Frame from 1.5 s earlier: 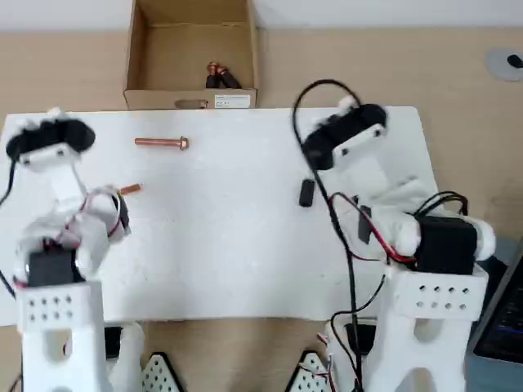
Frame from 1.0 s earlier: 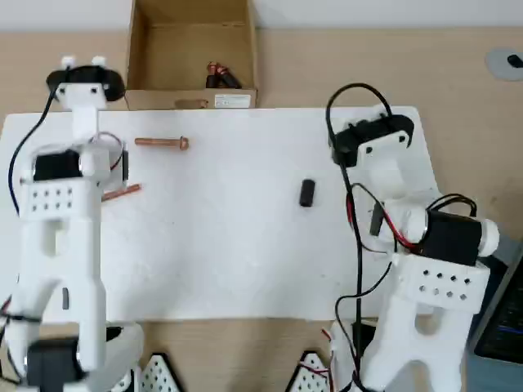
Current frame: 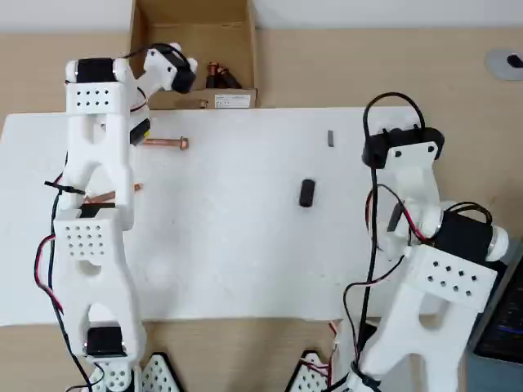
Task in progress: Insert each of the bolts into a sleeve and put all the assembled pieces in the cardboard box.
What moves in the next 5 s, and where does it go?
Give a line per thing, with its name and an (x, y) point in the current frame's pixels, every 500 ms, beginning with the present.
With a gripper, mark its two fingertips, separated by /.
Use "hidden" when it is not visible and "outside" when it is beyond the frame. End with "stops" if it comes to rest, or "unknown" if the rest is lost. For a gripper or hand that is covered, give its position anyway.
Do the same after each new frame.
copper bolt: (162, 142) (162, 142) (162, 142) (162, 143) (163, 144) hidden hidden (169, 136) (155, 191) (147, 217) (153, 224)
black sleeve: hidden hidden hidden hidden hidden hidden hidden (384, 208) (367, 203) (296, 217) (253, 232)
left gripper: (131, 125)/(147, 137) (144, 127)/(160, 141) (158, 129)/(172, 145) (169, 133)/(180, 147) (173, 128)/(180, 138) (171, 113)/(182, 122) (174, 109)/(189, 117) (163, 136)/(181, 143) (147, 188)/(164, 193) (139, 213)/(156, 214) (142, 217)/(160, 216)
right gripper: (382, 229)/(408, 227) (384, 230)/(406, 228) (386, 231)/(404, 229) (387, 231)/(403, 229) (388, 231)/(404, 229) (384, 228)/(401, 225) (374, 222)/(394, 219) (374, 213)/(395, 211) (356, 207)/(377, 204) (286, 223)/(306, 215) (244, 240)/(263, 228)

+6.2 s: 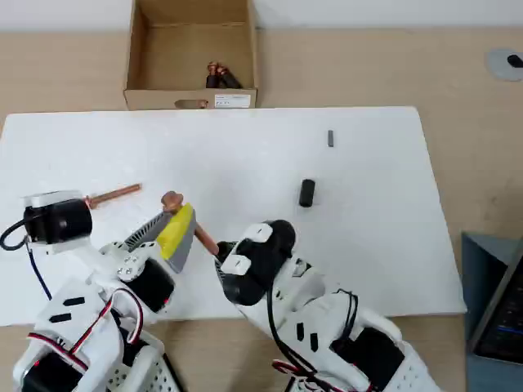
copper bolt: (191, 224) (197, 222) (204, 246) (212, 251) (220, 250) (228, 249) hidden hidden hidden (221, 73) hidden
left gripper: (171, 212)/(189, 204) (181, 206)/(198, 200) (191, 237)/(209, 232) (171, 236)/(186, 232) (143, 225)/(154, 222) (115, 213)/(123, 212) (113, 233)/(123, 232) (112, 245)/(123, 244) stops
right gripper: (220, 262)/(238, 248) (213, 264)/(232, 251) (214, 266)/(233, 253) (217, 265)/(235, 251) (220, 262)/(238, 248) (222, 259)/(241, 245) (252, 219)/(272, 207) (260, 164)/(279, 154) (235, 104)/(251, 95) (220, 84)/(234, 74) (216, 84)/(227, 71)

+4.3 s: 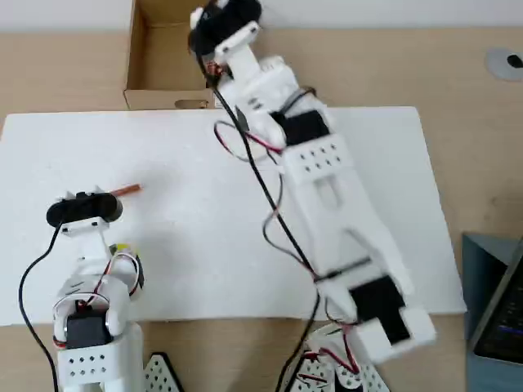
right gripper: (222, 84)/(237, 75) (218, 84)/(230, 72) (215, 83)/(227, 68) (216, 80)/(232, 61) (223, 82)/(242, 60) (253, 101)/(273, 85) (283, 120)/(304, 109) (305, 145)/(327, 139) (297, 181)/(320, 177) (293, 187)/(318, 184) (295, 191)/(320, 189)

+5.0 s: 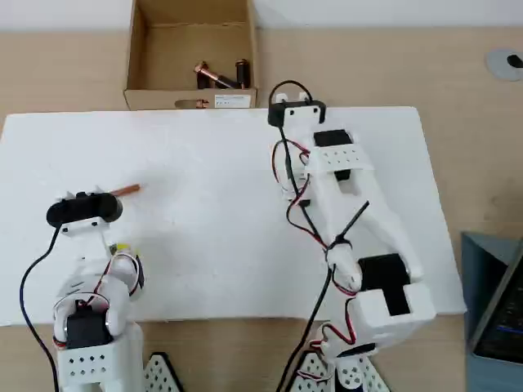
black sleeve: (307, 193) (309, 193) (310, 174) hidden hidden (359, 180) (361, 183) (363, 187) (362, 188) stops
left gripper: (112, 245)/(123, 244) (112, 245)/(123, 244) (112, 245)/(123, 244) (112, 245)/(123, 244) (112, 245)/(123, 244) (101, 232)/(110, 230) (91, 217)/(101, 207) (96, 213)/(107, 193) (98, 209)/(108, 187) (94, 203)/(104, 181) (96, 203)/(105, 180)
right gripper: (295, 191)/(320, 189) (302, 192)/(317, 191) (302, 173)/(318, 171) (323, 153)/(340, 151) (344, 158)/(363, 155) (348, 177)/(369, 175) (351, 189)/(372, 186) (353, 192)/(373, 190) (352, 194)/(373, 191) stops

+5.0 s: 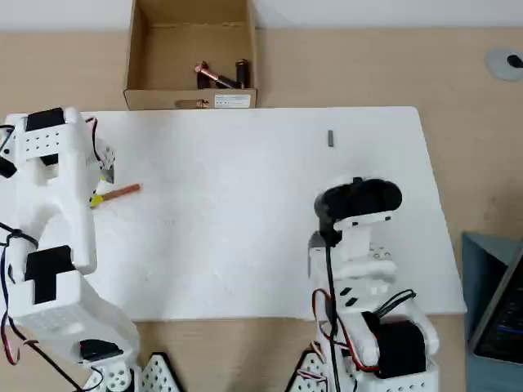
copper bolt: (112, 195) (112, 201) (111, 199) (101, 174) (91, 148) (90, 148) (88, 204) (114, 209) (143, 201) (172, 200) (178, 211)
black sleeve: (359, 189) (359, 188) (359, 188) (359, 188) (359, 188) (359, 188) (356, 188) (315, 190) (245, 220) (217, 240) (215, 242)
left gripper: (96, 203)/(105, 180) (96, 210)/(104, 193) (99, 203)/(105, 190) (88, 175)/(94, 163) (78, 147)/(84, 136) (74, 140)/(83, 129) (72, 191)/(86, 179) (103, 203)/(119, 197) (127, 197)/(145, 189) (156, 195)/(174, 186) (162, 207)/(179, 198)
right gripper: (349, 194)/(369, 191) (349, 194)/(369, 191) (349, 194)/(369, 191) (349, 194)/(369, 191) (349, 194)/(369, 191) (349, 194)/(369, 191) (346, 194)/(367, 191) (306, 198)/(326, 190) (239, 229)/(256, 216) (212, 250)/(227, 235) (210, 252)/(226, 237)

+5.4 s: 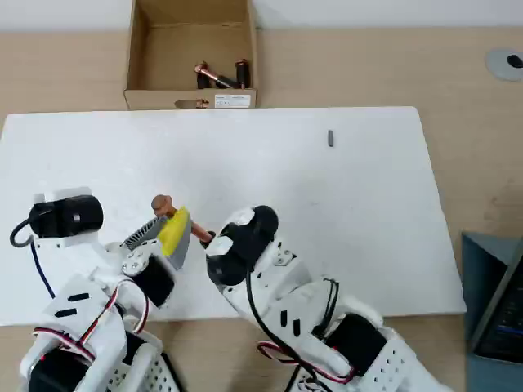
copper bolt: (182, 220) (197, 233) (208, 240) (218, 247) (237, 229) (255, 211) (266, 200) hidden hidden hidden hidden
black sleeve: (214, 244) (217, 246) (221, 249) (225, 252) hidden hidden hidden hidden hidden hidden hidden
left gripper: (166, 216)/(183, 207) (184, 231)/(202, 224) (178, 226)/(203, 222) (172, 221)/(204, 220) (149, 233)/(173, 231) (126, 245)/(141, 242) (114, 253)/(124, 250) (116, 256)/(128, 254) stops
right gripper: (209, 254)/(225, 239) (213, 256)/(226, 239) (215, 257)/(228, 241) (216, 258)/(230, 243) (234, 240)/(249, 227) (252, 223)/(269, 211) (251, 188)/(269, 177) (221, 126)/(239, 115) (194, 81)/(210, 70) (184, 70)/(197, 59) (185, 74)/(198, 63)

